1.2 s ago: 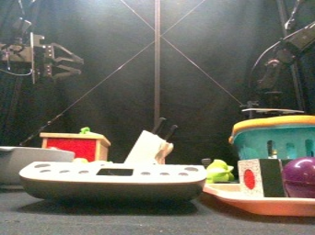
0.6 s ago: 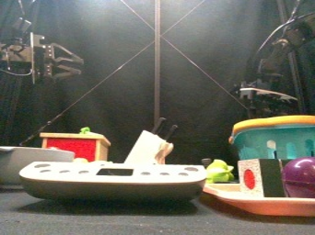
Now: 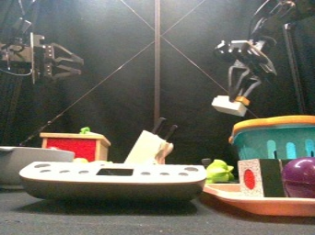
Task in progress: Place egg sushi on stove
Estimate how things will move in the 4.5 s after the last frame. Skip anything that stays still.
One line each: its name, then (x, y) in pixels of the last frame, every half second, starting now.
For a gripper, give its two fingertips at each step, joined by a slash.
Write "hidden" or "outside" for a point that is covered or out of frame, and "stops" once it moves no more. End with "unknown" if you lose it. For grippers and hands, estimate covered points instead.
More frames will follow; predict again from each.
egg sushi: (231, 105) (202, 105) (173, 104) (158, 107) (135, 122) (129, 135) (129, 146) (130, 151) stops
right gripper: (232, 102)/(241, 103) (205, 102)/(213, 102) (178, 102)/(184, 102) (165, 104)/(169, 105) (144, 120)/(148, 120) (139, 134)/(142, 133) (139, 145)/(142, 144) (137, 146)/(144, 146) (135, 144)/(145, 144) (134, 143)/(145, 143)

